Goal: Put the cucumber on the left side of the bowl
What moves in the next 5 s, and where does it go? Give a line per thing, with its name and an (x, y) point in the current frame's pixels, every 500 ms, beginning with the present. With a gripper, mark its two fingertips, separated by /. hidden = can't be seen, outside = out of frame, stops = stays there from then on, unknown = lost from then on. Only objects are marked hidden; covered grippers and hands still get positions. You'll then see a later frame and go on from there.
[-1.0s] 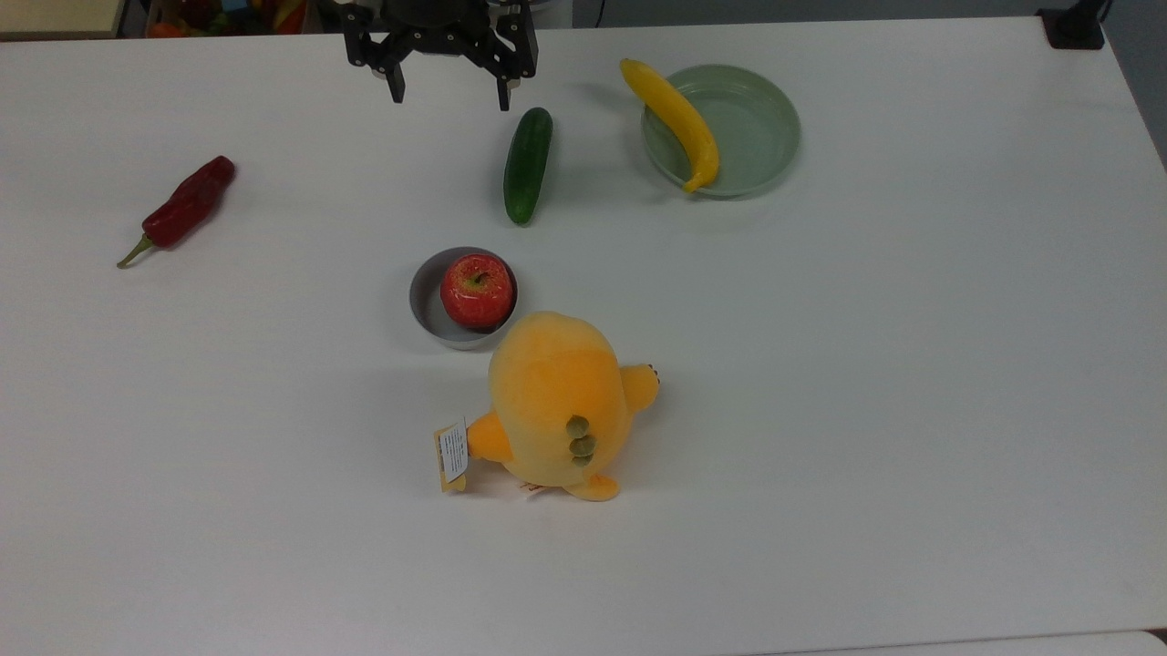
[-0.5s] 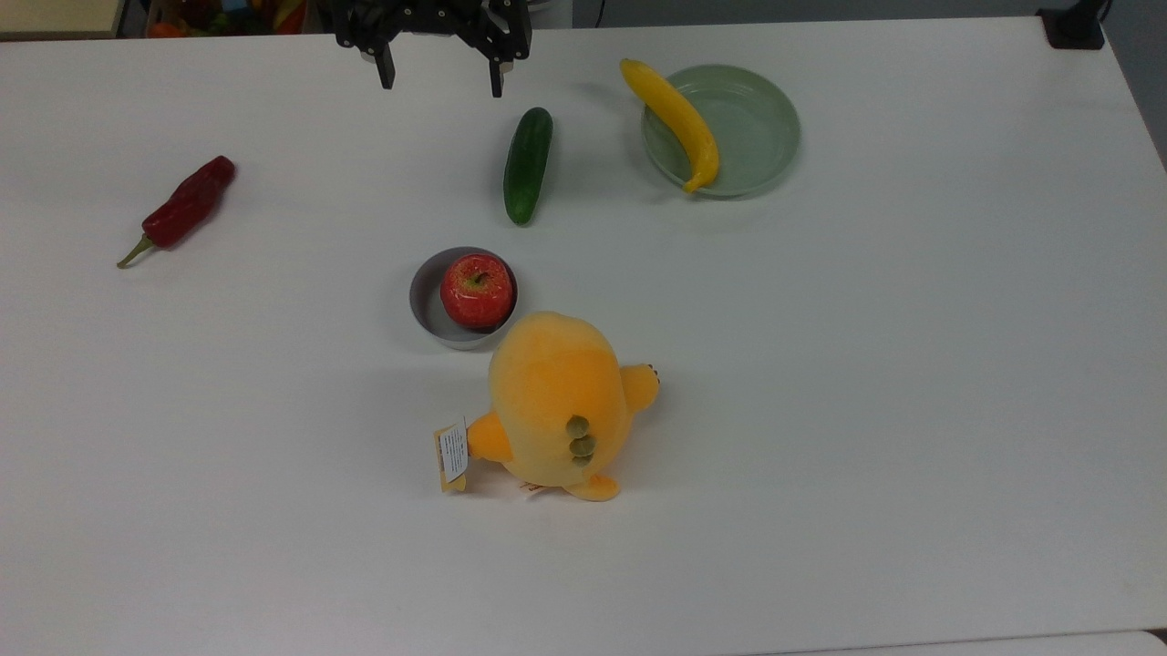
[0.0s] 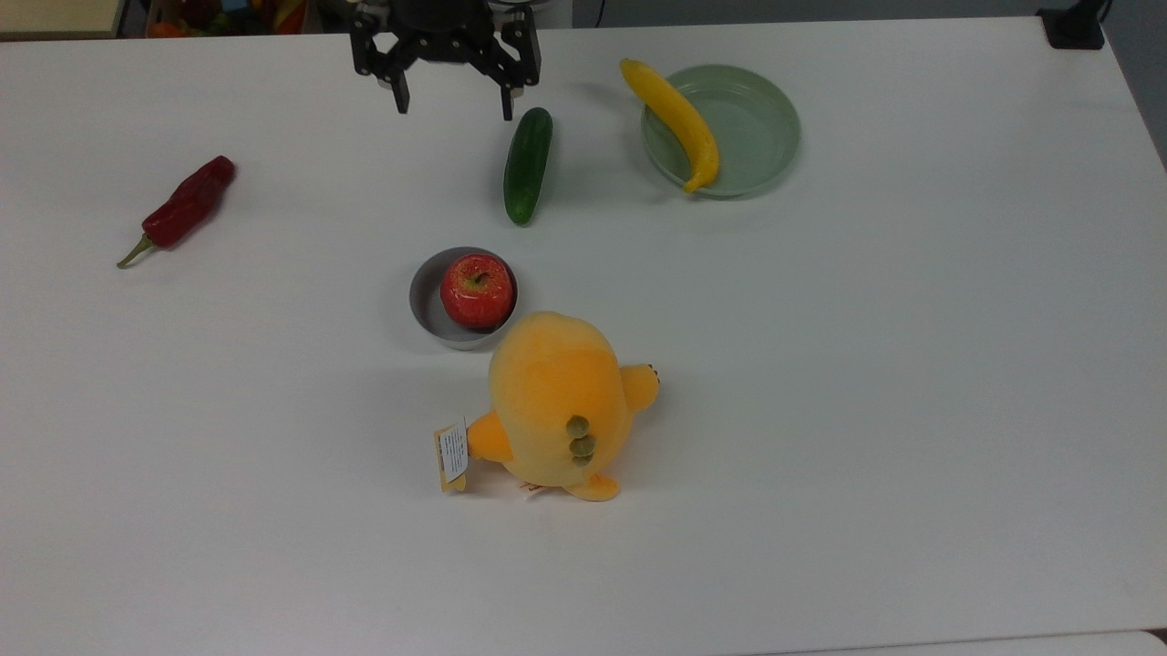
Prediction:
green cucumber: (527, 166) (527, 166) (527, 166) (527, 166) (527, 166) (522, 168) (532, 203) (550, 239) (553, 275) stops
gripper: (408, 107)/(502, 112) (453, 119)/(539, 120) (474, 112)/(551, 112) (480, 130)/(553, 130) (499, 162)/(551, 161) (507, 169)/(544, 168) (510, 208)/(549, 207) (533, 242)/(574, 241) (526, 263)/(581, 262) (510, 261)/(584, 261) (470, 185)/(559, 187)

